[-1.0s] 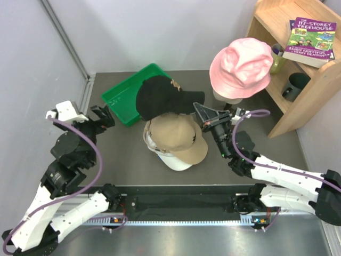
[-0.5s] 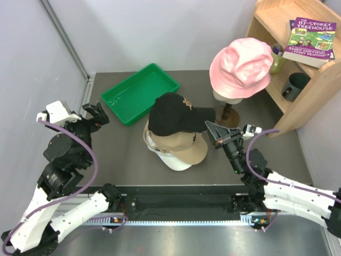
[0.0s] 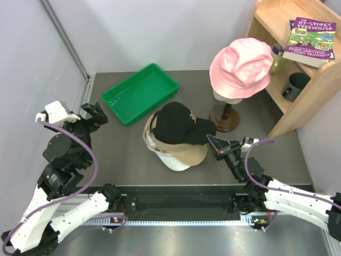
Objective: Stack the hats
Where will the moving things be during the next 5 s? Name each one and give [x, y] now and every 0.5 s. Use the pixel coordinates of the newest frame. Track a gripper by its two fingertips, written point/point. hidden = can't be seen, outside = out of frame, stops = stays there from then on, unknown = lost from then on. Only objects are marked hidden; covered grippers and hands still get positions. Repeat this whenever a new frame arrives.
black baseball cap: [181, 124] [182, 123] [184, 123] [184, 123] [183, 124] [182, 124] [177, 124] [176, 123] [175, 125] [175, 127] [175, 129]
robot's left gripper: [74, 111]/[97, 101] [142, 106]/[162, 110] [142, 122]/[156, 121] [147, 124]/[158, 123] [147, 121]/[154, 121] [152, 120]/[152, 120] [144, 125]/[144, 125] [144, 127]/[144, 127] [143, 129]/[143, 129] stops
robot's right gripper: [207, 136]/[207, 136] [207, 134]/[207, 134] [211, 134]/[211, 134] [209, 136]/[209, 136] [207, 136]/[207, 136] [206, 136]/[206, 136] [204, 138]/[202, 142] [209, 132]/[207, 138] [203, 133]/[203, 134] [204, 136]/[204, 136] [203, 139]/[203, 139]

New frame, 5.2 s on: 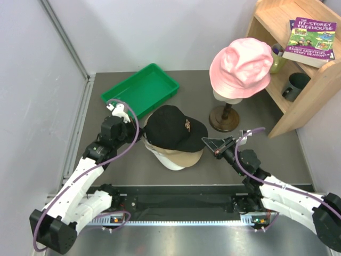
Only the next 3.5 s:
black baseball cap: [175, 129] [174, 129] [173, 127] [174, 127] [170, 127] [167, 127] stops
robot's left gripper: [143, 131]/[143, 131] [144, 132]/[144, 132] [142, 134]/[142, 134] [128, 138]/[144, 133] [115, 143]/[133, 136] [119, 141]/[137, 135] [115, 138]/[132, 131] [100, 143]/[117, 133]
robot's right gripper: [203, 140]/[203, 140] [202, 140]/[202, 140] [210, 152]/[214, 156] [218, 153]/[227, 160] [229, 147]/[239, 155] [229, 148]/[239, 156] [231, 148]/[241, 155] [236, 145]/[246, 152]

